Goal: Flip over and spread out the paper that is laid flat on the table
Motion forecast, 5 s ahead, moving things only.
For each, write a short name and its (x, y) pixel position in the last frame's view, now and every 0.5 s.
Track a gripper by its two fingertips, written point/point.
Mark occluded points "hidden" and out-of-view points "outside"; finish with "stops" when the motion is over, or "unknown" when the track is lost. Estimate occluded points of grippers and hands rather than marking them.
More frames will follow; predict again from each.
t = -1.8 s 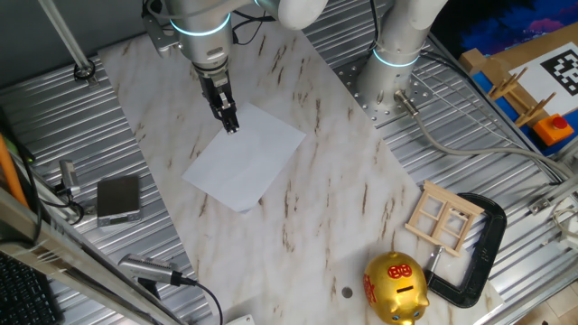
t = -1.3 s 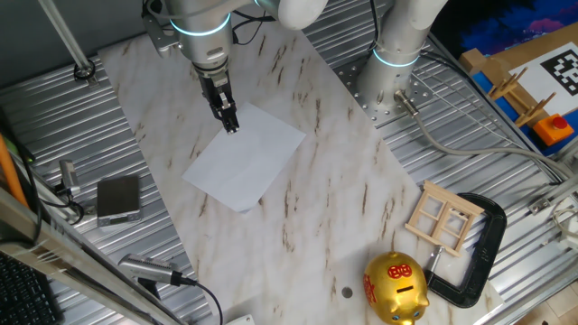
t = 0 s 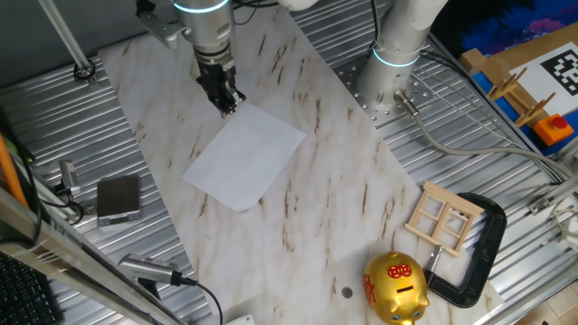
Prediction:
gripper: (228, 119)/(224, 115) (229, 118)/(224, 115) (228, 119)/(223, 115) (228, 119)/(224, 115) (228, 119)/(224, 115) (224, 123)/(224, 123) (225, 127)/(225, 127) (225, 151)/(225, 151) (232, 175)/(232, 175) (239, 192)/(239, 192) (240, 191)/(240, 191)

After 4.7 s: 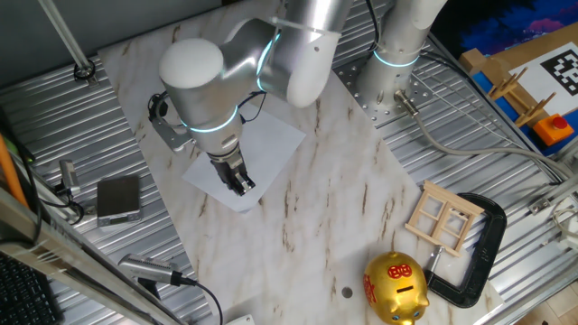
gripper: (240, 192)/(240, 192) (240, 192)/(240, 192) (241, 195)/(239, 194) (242, 212)/(233, 199) (241, 213)/(232, 200) (244, 218)/(236, 206) stops

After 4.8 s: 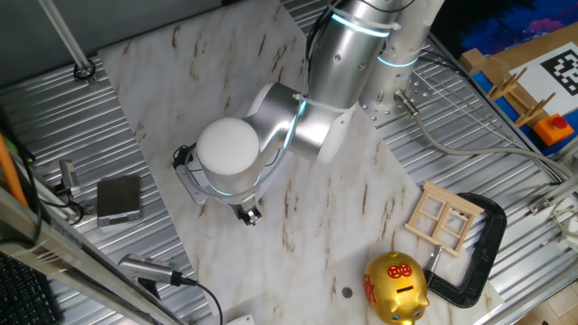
gripper: (248, 219)/(240, 207) (246, 213)/(242, 207) (244, 210)/(244, 209) (246, 206)/(246, 206) (242, 191)/(242, 191) (235, 178)/(235, 178) stops

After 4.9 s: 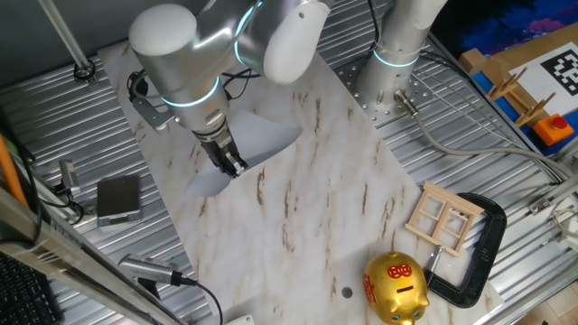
white sheet of paper: (241, 149) (242, 150) (243, 151) (246, 145) (247, 137) (247, 136) (247, 136) (248, 136) (250, 135) (258, 134) (267, 134)
gripper: (235, 176)/(235, 176) (234, 176)/(234, 176) (241, 160)/(241, 160) (239, 138)/(239, 138) (234, 123)/(234, 123) (232, 121)/(232, 121) (233, 119)/(233, 119) (233, 119)/(233, 119) (234, 118)/(234, 118) (245, 104)/(245, 104) (246, 102)/(246, 102)

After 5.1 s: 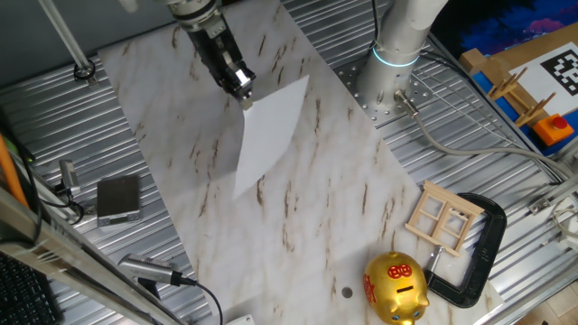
white sheet of paper: (268, 134) (260, 130) (252, 130) (245, 130) (242, 132) (241, 134) (241, 135) (252, 159) (284, 176) stops
gripper: (244, 103)/(244, 103) (235, 102)/(235, 102) (231, 101)/(231, 101) (228, 103)/(228, 103) (225, 105)/(225, 105) (223, 107)/(223, 107) (222, 108)/(222, 108) (222, 108)/(222, 108) (229, 109)/(215, 105) (229, 101)/(219, 98) (225, 99)/(225, 99)

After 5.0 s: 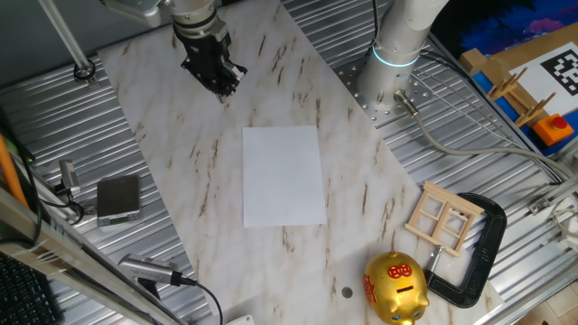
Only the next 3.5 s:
gripper: (225, 99)/(225, 99) (225, 99)/(225, 99) (224, 100)/(224, 100) (213, 111)/(213, 111) (192, 107)/(192, 107) (191, 105)/(191, 105) (191, 106)/(191, 106) (185, 115)/(185, 115)

